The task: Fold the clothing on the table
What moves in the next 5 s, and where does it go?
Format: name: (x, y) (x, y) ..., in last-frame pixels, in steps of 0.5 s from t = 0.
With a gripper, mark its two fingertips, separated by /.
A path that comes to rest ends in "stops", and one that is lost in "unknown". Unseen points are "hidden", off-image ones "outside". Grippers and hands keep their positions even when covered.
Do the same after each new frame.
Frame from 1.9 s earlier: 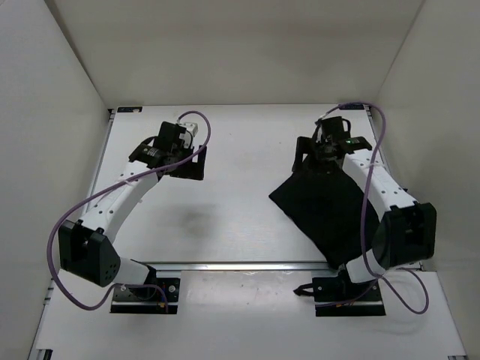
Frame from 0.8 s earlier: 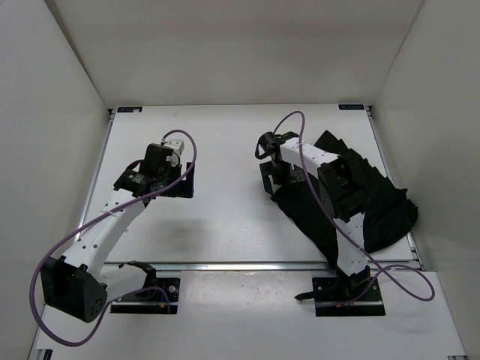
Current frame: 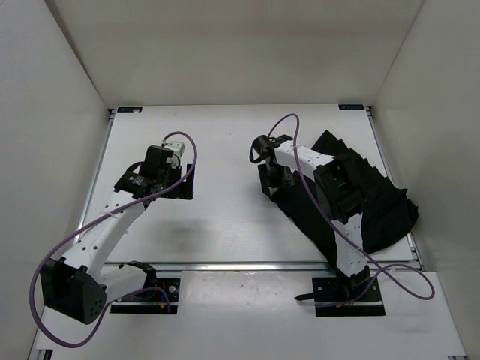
black pleated skirt: (347, 200) (268, 165) (229, 157) (249, 183) (245, 180) (245, 180) (247, 178) (248, 175) (245, 190) stops
robot's left gripper: (168, 189)/(192, 192) (169, 190)/(194, 193) (169, 156)/(195, 158) (184, 196)/(208, 198) (231, 208)/(254, 214) (238, 210)/(259, 222) (236, 209)/(236, 209) (209, 184)/(209, 184) (189, 226)/(213, 222) (193, 201)/(213, 199) (199, 208)/(199, 208)
robot's right gripper: (272, 197)/(286, 194) (258, 167)/(260, 167) (279, 119)/(281, 119) (287, 208)/(289, 208) (282, 201)/(284, 202) (285, 205)/(287, 206) (290, 204)/(292, 204) (299, 177)/(301, 177) (293, 207)/(306, 210) (291, 182)/(307, 184) (286, 179)/(294, 179)

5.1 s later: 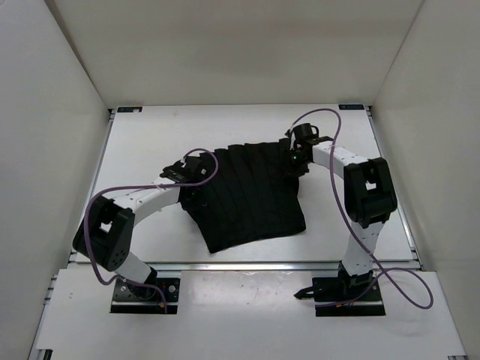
black pleated skirt: (245, 193) (256, 186) (260, 183) (260, 181) (260, 181) (260, 181) (259, 180) (260, 171) (262, 140) (264, 147) (260, 163)
robot's left gripper: (198, 208)/(198, 208) (196, 199)/(196, 199) (202, 174)/(209, 173) (189, 190)/(212, 191) (197, 218)/(216, 218) (202, 219)/(214, 218) (199, 214)/(216, 213) (210, 213)/(210, 213) (216, 146)/(216, 146) (214, 144)/(214, 144) (198, 121)/(198, 121)
robot's right gripper: (286, 178)/(288, 178) (301, 177)/(302, 177) (307, 183)/(318, 185) (294, 199)/(314, 203) (293, 225)/(305, 229) (296, 228)/(299, 229) (296, 225)/(301, 227) (298, 225)/(300, 225) (311, 143)/(312, 143) (314, 153)/(315, 153) (312, 116)/(314, 116)

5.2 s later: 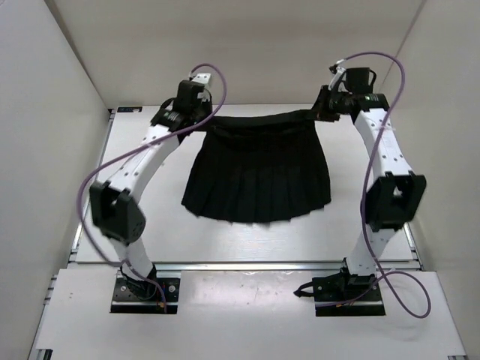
black pleated skirt: (258, 169) (261, 101) (257, 190) (262, 159) (261, 155) (254, 177) (249, 198) (251, 148) (245, 160) (244, 185) (248, 193)
robot's left gripper: (210, 122)/(210, 122) (201, 106)/(201, 106) (198, 182)/(198, 182) (210, 162)/(210, 162) (211, 100)/(211, 100) (188, 149)/(188, 149) (204, 151)/(204, 151) (207, 100)/(207, 100) (193, 167)/(193, 167) (201, 133)/(201, 133) (199, 129)/(221, 128)
robot's right gripper: (307, 116)/(309, 116) (319, 118)/(320, 118) (298, 182)/(300, 183) (293, 158)/(295, 158) (313, 95)/(314, 95) (308, 156)/(310, 156) (301, 152)/(302, 153) (300, 100)/(301, 100) (299, 179)/(300, 179) (294, 135)/(296, 135) (283, 116)/(301, 117)

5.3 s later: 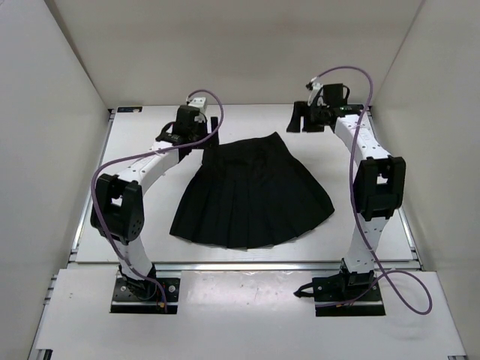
black pleated skirt: (250, 197) (250, 196) (250, 191) (254, 193) (254, 193) (254, 193) (254, 193) (254, 193) (254, 193) (254, 192) (262, 148)
robot's left gripper: (197, 141)/(217, 141) (213, 165)/(213, 165) (214, 163)/(214, 163) (211, 161)/(213, 160) (221, 136)/(221, 136) (217, 147)/(217, 147) (207, 137)/(224, 134) (208, 144)/(222, 141) (210, 149)/(222, 146) (218, 148)/(218, 148) (222, 113)/(222, 113)
robot's right gripper: (287, 131)/(301, 130) (280, 155)/(282, 155) (284, 158)/(284, 159) (293, 159)/(296, 160) (282, 138)/(283, 138) (290, 146)/(291, 146) (288, 131)/(302, 132) (290, 145)/(304, 147) (288, 144)/(302, 145) (290, 146)/(291, 146) (302, 113)/(303, 113)

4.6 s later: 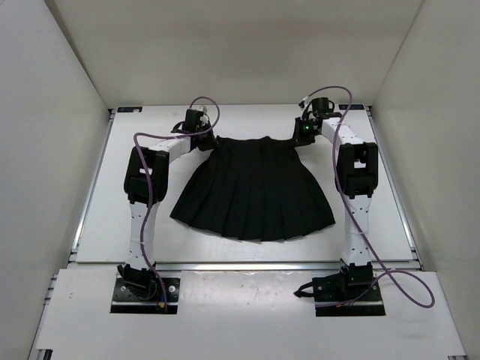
black pleated skirt: (253, 191) (265, 135) (256, 171) (243, 187) (230, 179) (228, 175) (226, 170) (233, 173) (245, 183) (252, 204) (253, 209)
robot's left gripper: (219, 146)/(219, 146) (222, 95)/(222, 95) (211, 147)/(211, 147) (196, 181)/(196, 181) (188, 176)/(188, 176) (174, 181)/(192, 170) (191, 158)/(191, 158) (201, 192)/(201, 192) (210, 204)/(210, 204) (215, 223)/(216, 223) (208, 201)/(209, 201)
robot's right gripper: (291, 146)/(292, 146) (311, 85)/(312, 85) (306, 156)/(307, 156) (283, 170)/(285, 170) (271, 145)/(272, 145) (269, 138)/(279, 139) (255, 137)/(255, 137) (252, 168)/(253, 168) (277, 190)/(278, 190) (300, 209)/(306, 211) (303, 210)/(321, 214)

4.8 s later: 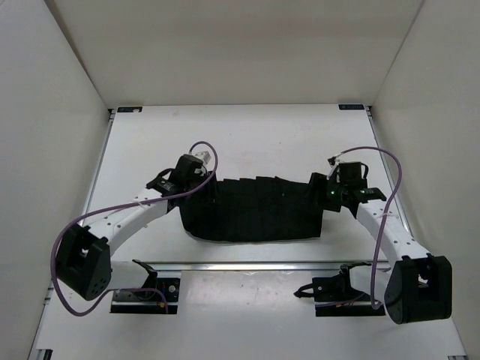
black pleated skirt: (253, 209) (253, 209) (254, 209) (267, 204) (263, 193) (251, 196) (249, 199) (245, 200) (243, 200) (240, 203) (239, 202)
robot's left gripper: (212, 201)/(223, 200) (206, 214)/(206, 214) (202, 221)/(202, 221) (218, 217)/(218, 217) (235, 213)/(235, 213) (236, 213)/(236, 213) (233, 214)/(233, 214) (221, 210)/(221, 210) (209, 182)/(209, 182) (214, 194)/(214, 194) (217, 206)/(217, 206)
robot's right gripper: (300, 201)/(317, 205) (305, 219)/(325, 224) (309, 220)/(320, 223) (321, 211)/(322, 212) (295, 173)/(297, 174) (245, 183)/(246, 183) (228, 197)/(229, 197) (235, 177)/(243, 177) (240, 199)/(241, 199) (223, 217)/(224, 216) (246, 187)/(248, 187)

